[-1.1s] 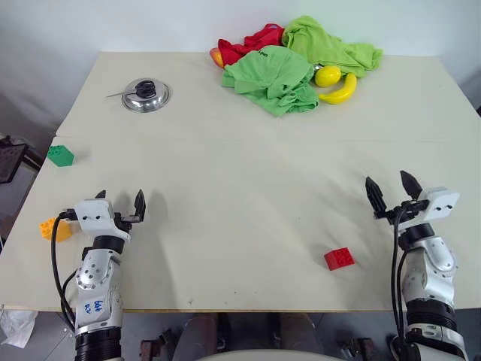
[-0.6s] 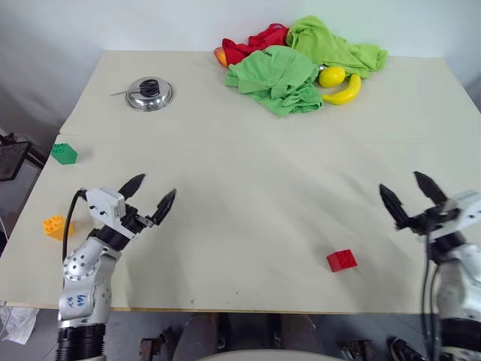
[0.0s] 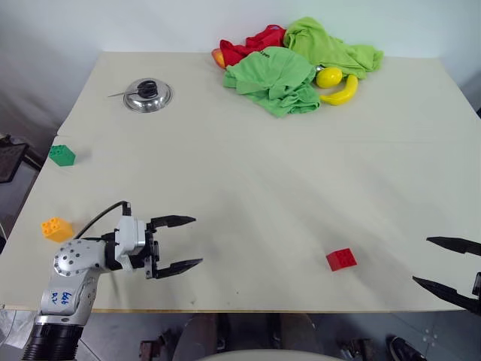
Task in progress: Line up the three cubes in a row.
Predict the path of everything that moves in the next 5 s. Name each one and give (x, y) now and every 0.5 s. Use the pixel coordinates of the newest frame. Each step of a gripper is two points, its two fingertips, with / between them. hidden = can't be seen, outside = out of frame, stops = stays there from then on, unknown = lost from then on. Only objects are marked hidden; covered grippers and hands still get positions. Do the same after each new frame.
red toy block: (341, 260) (344, 262) (338, 237) (320, 207) (304, 202) (304, 202) (304, 202) (303, 201) stops
green toy block: (62, 155) (67, 152) (66, 152) (62, 154) (62, 154) (62, 154) (62, 154) (61, 154) (54, 155) (51, 153) (84, 157)
orange toy block: (56, 229) (61, 226) (61, 226) (58, 228) (57, 228) (56, 229) (57, 229) (56, 228) (49, 230) stops
left gripper: (196, 220)/(203, 259) (204, 225)/(209, 268) (203, 221)/(209, 263) (200, 217)/(208, 258) (192, 213)/(203, 253) (129, 220)/(158, 244) (50, 190)/(94, 194) (17, 140)/(60, 136) (29, 146)/(70, 144) (30, 151)/(64, 150) (73, 152)/(88, 157)
right gripper: (413, 277)/(426, 239) (364, 277)/(361, 241) (340, 247)/(337, 222) (320, 215)/(322, 196) (308, 209)/(308, 185) (309, 212)/(310, 176) (304, 218)/(310, 180) (301, 219)/(310, 182) (294, 207)/(307, 168) (293, 208)/(307, 171) (304, 211)/(318, 174)

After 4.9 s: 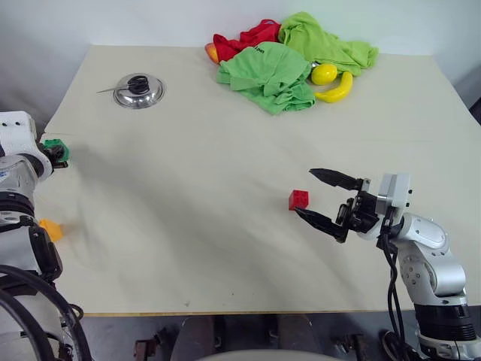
green toy block: (56, 150) (199, 183) (239, 188) (248, 190) (253, 192) stops
orange toy block: (46, 231) hidden (51, 228) (57, 223) (53, 226) hidden (53, 229) (51, 230) (57, 223) (90, 208) (142, 201)
left gripper: (43, 147)/(60, 149) (195, 171)/(198, 189) (238, 178)/(239, 193) (247, 179)/(247, 195) (238, 174)/(240, 202) (148, 171)/(169, 201) (42, 252)/(70, 252) (11, 259)/(50, 245) (39, 226)/(72, 214) (82, 208)/(102, 207) (138, 193)/(150, 204)
right gripper: (295, 208)/(309, 171) (340, 227)/(354, 190) (350, 253)/(362, 215) (348, 253)/(360, 215) (341, 247)/(353, 209) (312, 238)/(320, 195) (302, 252)/(306, 205) (301, 257)/(303, 208) (304, 258)/(306, 211) (310, 258)/(316, 215) (322, 254)/(333, 213)

